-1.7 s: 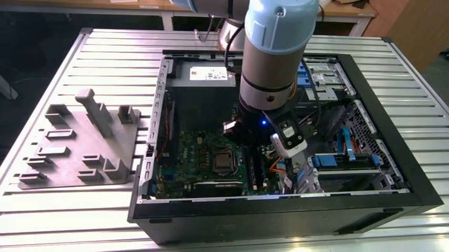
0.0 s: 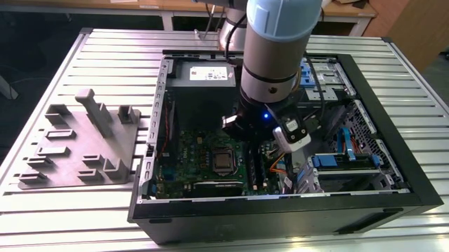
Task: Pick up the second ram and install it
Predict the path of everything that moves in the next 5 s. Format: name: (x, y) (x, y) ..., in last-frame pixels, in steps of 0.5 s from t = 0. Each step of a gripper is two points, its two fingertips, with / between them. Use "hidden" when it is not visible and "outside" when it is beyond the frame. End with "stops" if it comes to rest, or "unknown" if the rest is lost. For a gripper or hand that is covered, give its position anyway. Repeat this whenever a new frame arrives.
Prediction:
gripper: (256, 150)/(249, 150) (257, 147)/(250, 147) (257, 147)/(250, 147) (254, 147)/(253, 147) (254, 147)/(253, 147) (253, 147)/(253, 147) (253, 145)/(253, 145) (253, 143)/(253, 143) stops

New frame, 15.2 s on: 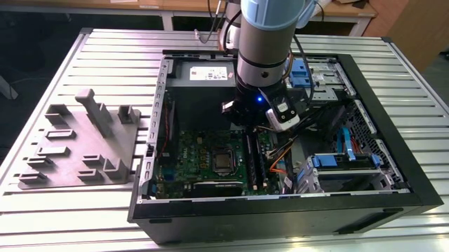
gripper: (249, 134)/(249, 134) (249, 134)/(249, 134) (249, 135)/(249, 135) (249, 134)/(249, 134) (250, 131)/(250, 131) (250, 130)/(250, 130) (250, 130)/(250, 130) (250, 130)/(250, 130) (250, 133)/(250, 133) (251, 138)/(251, 138) (252, 143)/(252, 143)

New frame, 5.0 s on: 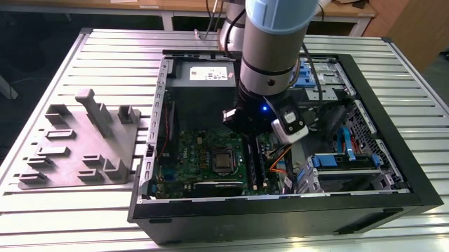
gripper: (252, 143)/(252, 143) (253, 149)/(253, 149) (254, 155)/(254, 155) (255, 161)/(254, 161) (255, 163)/(255, 163) (255, 163)/(255, 163) (255, 163)/(255, 163) (255, 165)/(255, 165) stops

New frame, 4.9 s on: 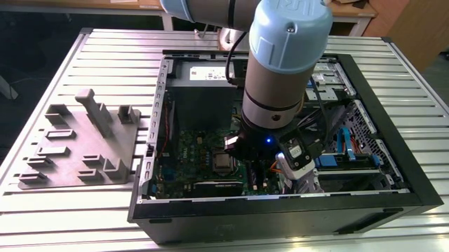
gripper: (254, 167)/(254, 167) (254, 168)/(254, 168) (254, 168)/(254, 168) (254, 168)/(254, 168) (254, 167)/(254, 167) (255, 162)/(255, 162) (256, 161)/(256, 161) (256, 160)/(256, 160) (255, 153)/(254, 153) (254, 150)/(254, 150) (255, 148)/(254, 148)

